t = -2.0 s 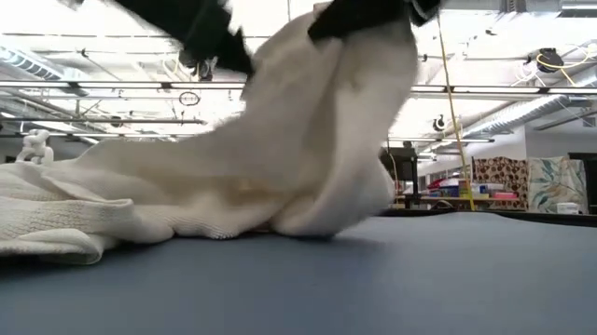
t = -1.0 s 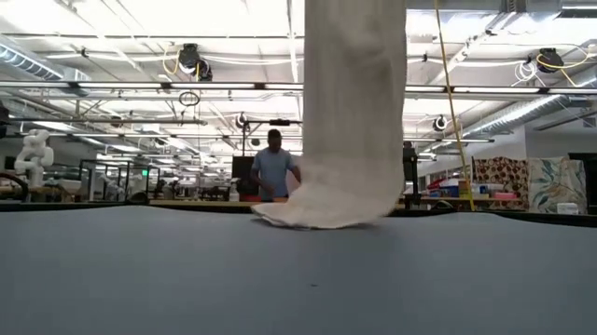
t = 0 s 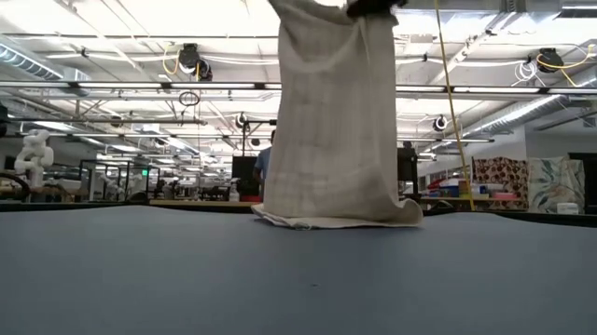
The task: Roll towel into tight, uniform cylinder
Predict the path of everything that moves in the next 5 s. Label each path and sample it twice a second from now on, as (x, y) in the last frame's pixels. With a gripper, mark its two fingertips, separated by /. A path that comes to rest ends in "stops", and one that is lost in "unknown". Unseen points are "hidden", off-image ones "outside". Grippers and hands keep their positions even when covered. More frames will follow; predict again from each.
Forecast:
cream woven towel: (336, 121) (332, 120) (344, 108) (344, 107) (336, 120) (327, 129) (318, 132) (308, 134) (268, 127) (220, 116) (199, 118)
robot's left gripper: outside outside outside outside outside outside outside (304, 0)/outside (231, 35)/(232, 34) outside outside
robot's right gripper: (348, 18)/(348, 18) (349, 32)/(349, 33) outside outside outside/(431, 14) (454, 11)/(447, 37) (410, 18)/(407, 38) (394, 21)/(392, 40) (394, 68)/(396, 81) (388, 123)/(386, 134) (409, 207)/(407, 215)

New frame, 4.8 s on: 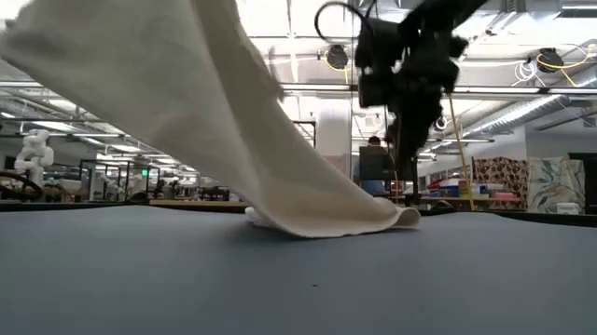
cream woven towel: (191, 110) (210, 130) (210, 128) (248, 117) (286, 105) (325, 93) (317, 99) (308, 103) (315, 114) (312, 117) (306, 114)
robot's right gripper: (398, 168)/(395, 177) (410, 221)/(404, 227) (376, 214)/(375, 216) (386, 205)/(386, 205) (397, 124)/(397, 124) (388, 100)/(388, 100) (372, 68)/(372, 68) (389, 97)/(389, 97) (434, 124)/(435, 125) (485, 158)/(490, 169) (469, 145)/(475, 158)

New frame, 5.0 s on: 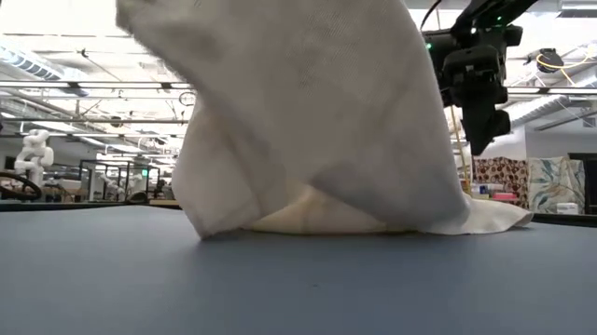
cream woven towel: (306, 114) (291, 119) (210, 228) (210, 228) (210, 228) (210, 228) (207, 224) (202, 217) (197, 211) (202, 205) (203, 204)
robot's left gripper: outside outside outside (287, 112)/(314, 96) (270, 196)/(291, 194) (279, 213)/(293, 215) (265, 209)/(266, 209) (253, 162)/(253, 162) (250, 151)/(250, 151) (258, 128)/(258, 128) (256, 129)/(256, 129)
robot's right gripper: (469, 145)/(475, 158) (469, 138)/(473, 152) (464, 138)/(467, 152) (454, 104)/(463, 121) (423, 82)/(438, 102) (396, 70)/(412, 91) (396, 71)/(411, 92) (395, 74)/(410, 94) (397, 131)/(416, 142) (414, 202)/(436, 206) (390, 214)/(406, 218)

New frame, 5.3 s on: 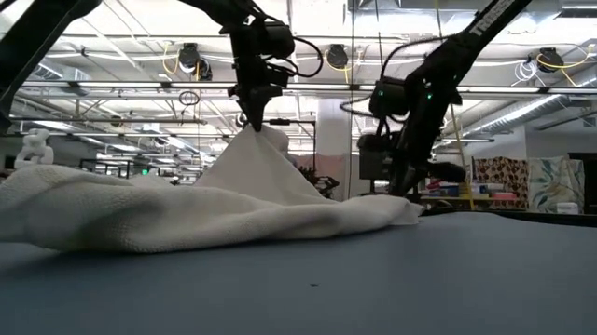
robot's left gripper: (257, 129)/(257, 129) (258, 129)/(258, 129) (258, 129)/(259, 129) (260, 128)/(261, 128) (258, 129)/(259, 129) (263, 127)/(263, 127) (267, 125)/(268, 126) (270, 125)/(270, 125) (253, 127)/(253, 128) (245, 128)/(245, 129) (242, 129)/(242, 129)
robot's right gripper: (390, 207)/(391, 207) (419, 205)/(431, 207) (396, 214)/(408, 218) (366, 189)/(367, 190) (407, 188)/(421, 191) (412, 213)/(431, 220) (403, 216)/(404, 217) (374, 176)/(374, 176) (325, 172)/(328, 173) (361, 170)/(369, 172) (363, 205)/(376, 208)

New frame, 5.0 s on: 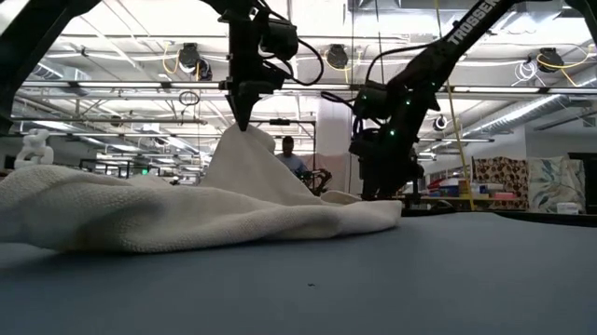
cream woven towel: (201, 204) (201, 204) (216, 200) (214, 201) (205, 204) (206, 203) (207, 202) (210, 198) (212, 194) (217, 194) (223, 195)
robot's left gripper: (242, 129)/(242, 129) (242, 128)/(243, 129) (244, 129)/(244, 129) (260, 128)/(261, 128) (266, 126)/(266, 126) (267, 117)/(268, 116) (284, 121)/(285, 121) (323, 74)/(323, 74) (321, 74)/(322, 74) (318, 76)/(319, 76) (315, 80)/(315, 80)
robot's right gripper: (363, 205)/(376, 208) (363, 203)/(364, 203) (377, 137)/(377, 137) (398, 137)/(398, 136) (422, 165)/(431, 164) (382, 164)/(396, 171) (375, 200)/(379, 204) (397, 208)/(397, 208) (399, 211)/(399, 211) (386, 231)/(386, 231) (380, 152)/(380, 152)

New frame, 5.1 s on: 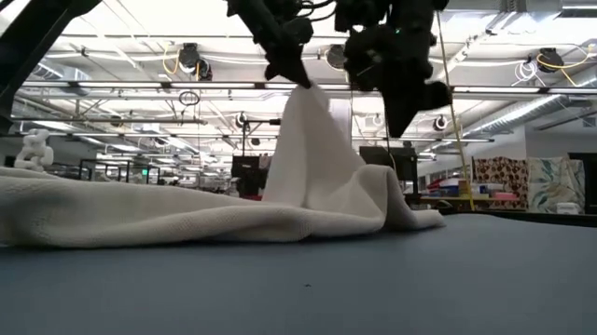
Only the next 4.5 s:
robot's left gripper: (306, 86)/(307, 86) (297, 92)/(298, 91) (300, 90)/(300, 90) (302, 88)/(302, 87) (301, 88)/(301, 87) (300, 88)/(300, 87) (279, 93)/(280, 92) (276, 85)/(277, 84) (273, 79)/(273, 78) (274, 76)/(274, 75)
robot's right gripper: (394, 141)/(394, 142) (412, 149)/(414, 149) (440, 191)/(451, 194) (413, 215)/(426, 219) (399, 185)/(400, 185) (446, 220)/(446, 220) (458, 233)/(459, 233) (438, 170)/(453, 178) (442, 180)/(463, 186) (442, 220)/(459, 226)

